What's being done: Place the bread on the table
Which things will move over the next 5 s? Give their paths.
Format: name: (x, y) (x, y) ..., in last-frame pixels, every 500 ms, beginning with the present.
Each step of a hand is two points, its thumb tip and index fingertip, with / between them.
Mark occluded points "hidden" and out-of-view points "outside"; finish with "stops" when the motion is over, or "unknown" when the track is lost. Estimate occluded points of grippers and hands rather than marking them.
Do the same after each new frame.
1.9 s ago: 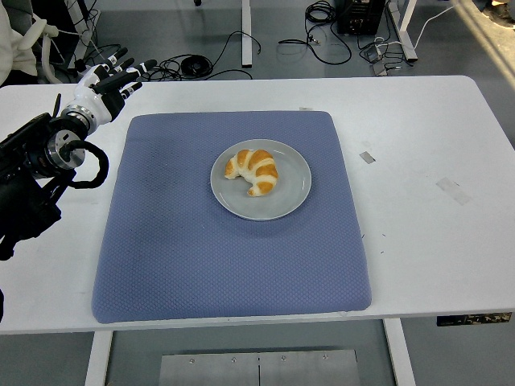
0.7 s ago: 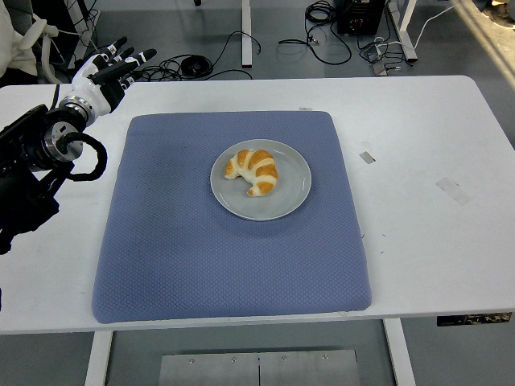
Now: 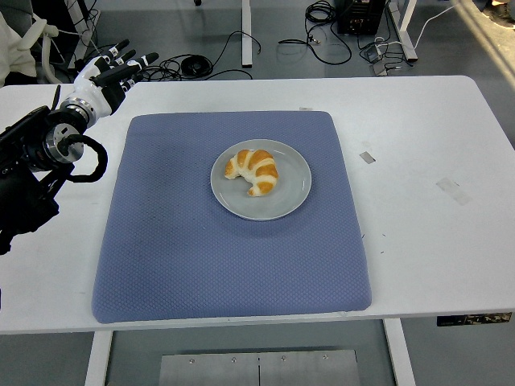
black and white five-fingered robot hand: (158, 55)/(128, 41) (178, 61)/(155, 23) (186, 58)/(171, 7) (194, 84)/(194, 25) (209, 120)/(227, 59) (208, 152)/(237, 94) (221, 173)/(254, 121) (228, 187)/(264, 138) (234, 188)/(268, 140) (243, 190)/(277, 144) (247, 192)/(278, 152)

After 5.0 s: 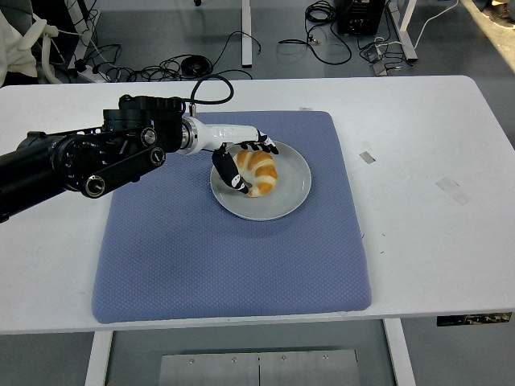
golden striped croissant: (253, 171) (251, 175) (242, 176) (214, 151) (185, 138) (167, 141) (163, 144) (164, 146) (170, 139) stops
black and white five-fingered robot hand: (247, 192)/(278, 153) (245, 187)/(272, 154) (241, 180)/(262, 156) (213, 154)/(231, 133) (185, 140)/(199, 120) (167, 143)/(179, 124) (163, 147)/(174, 127) (164, 151)/(174, 128) (169, 154)/(177, 111) (172, 150)/(177, 99) (173, 113)/(165, 64)

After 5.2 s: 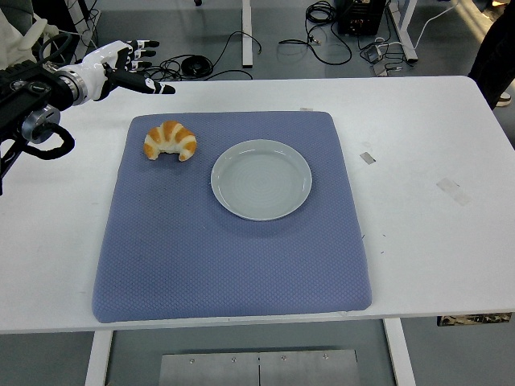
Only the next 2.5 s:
black and white five-fingered robot hand: (174, 91)/(159, 43) (108, 9)/(90, 0) (61, 13)/(48, 4) (64, 42)/(73, 27) (86, 59)/(99, 45) (89, 68)/(101, 52)

